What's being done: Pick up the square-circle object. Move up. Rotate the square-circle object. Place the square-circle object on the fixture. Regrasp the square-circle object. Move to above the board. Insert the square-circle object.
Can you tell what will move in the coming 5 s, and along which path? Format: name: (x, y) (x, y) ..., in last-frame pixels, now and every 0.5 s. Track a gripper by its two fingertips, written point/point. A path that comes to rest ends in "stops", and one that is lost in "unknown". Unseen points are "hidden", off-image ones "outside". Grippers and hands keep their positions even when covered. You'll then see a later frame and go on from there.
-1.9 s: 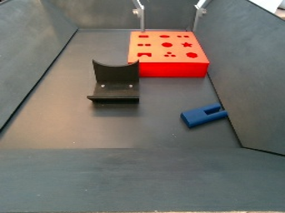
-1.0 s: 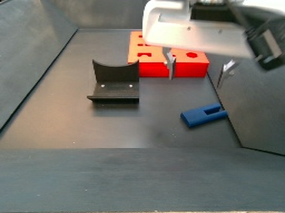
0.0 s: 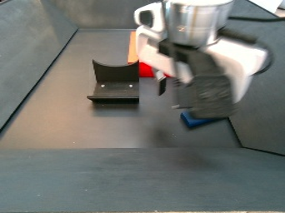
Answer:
blue two-pronged square-circle peg: (204, 116) hidden (204, 116) hidden (204, 115) hidden hidden hidden (193, 72) (194, 71) (197, 71)
gripper: (163, 94)/(196, 112) (164, 104)/(193, 125) (178, 106)/(206, 127) (178, 108)/(205, 130) (185, 114)/(197, 124) (186, 114)/(197, 124) (186, 114)/(197, 124) (189, 105)/(201, 115) (178, 82)/(189, 91) (176, 68)/(187, 76) (179, 68)/(184, 77)

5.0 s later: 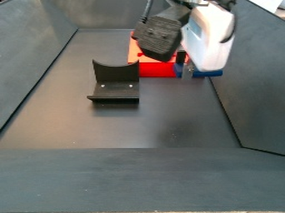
blue two-pronged square-circle peg: (197, 71) (198, 74) (198, 77) (197, 79) (193, 81) (188, 83) (186, 89) (184, 100) (182, 108) (179, 111) (179, 111)
gripper: (179, 68)/(184, 77) (182, 68)/(182, 77) (184, 68)/(179, 77) (187, 69)/(176, 76) (189, 71)/(174, 74) (190, 72)/(173, 73) (189, 79)/(173, 80) (186, 92)/(171, 92) (185, 99)/(170, 99) (193, 96)/(161, 97) (196, 82)/(162, 82)

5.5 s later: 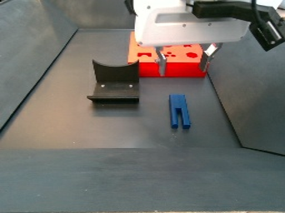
gripper: (199, 70)/(164, 73) (195, 70)/(167, 80) (190, 68)/(171, 84) (185, 66)/(177, 86) (179, 66)/(184, 87) (173, 66)/(191, 87) (168, 68)/(196, 85) (165, 70)/(199, 82) (163, 73)/(200, 78) (164, 77)/(200, 78) (163, 89)/(197, 90)

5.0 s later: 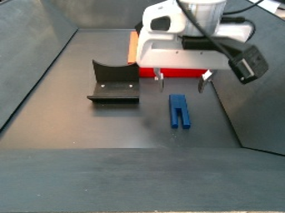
blue two-pronged square-circle peg: (179, 111) (179, 111) (180, 111) (182, 98) (183, 88) (186, 75) (191, 58) (189, 35) (166, 21) (145, 11) (132, 20)
gripper: (163, 89)/(197, 90) (162, 98)/(194, 98) (170, 102)/(184, 102) (171, 90)/(186, 91) (172, 80)/(188, 80) (173, 66)/(190, 67) (176, 50)/(194, 51) (174, 27)/(193, 29) (153, 8)/(171, 9) (135, 7)/(154, 8) (121, 20)/(138, 21)

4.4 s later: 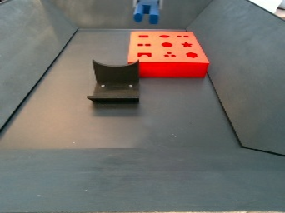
blue two-pronged square-circle peg: (147, 10) (135, 18) (122, 27) (117, 42) (117, 61) (117, 77) stops
gripper: (138, 6)/(156, 8) (124, 19)/(142, 21) (113, 19)/(130, 20) (105, 19)/(122, 20) (109, 45)/(124, 44) (108, 65)/(122, 65) (102, 66)/(128, 66) (95, 51)/(129, 50) (91, 26)/(128, 25) (93, 6)/(130, 4) (93, 8)/(130, 4)

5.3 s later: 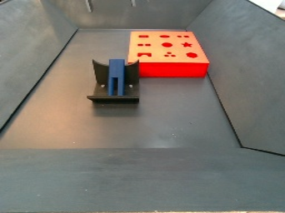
blue two-pronged square-circle peg: (116, 77) (116, 77) (116, 77) (116, 77) (116, 77) (116, 77) (116, 77) (116, 77) (113, 73) (104, 52) (91, 24)
gripper: (93, 9)/(130, 5) (93, 10)/(131, 6) (93, 8)/(132, 5) (93, 6)/(133, 4) (94, 10)/(134, 7) (99, 41)/(135, 38) (101, 62)/(134, 60) (101, 72)/(133, 70) (109, 72)/(123, 71) (97, 51)/(114, 51) (83, 20)/(103, 21)

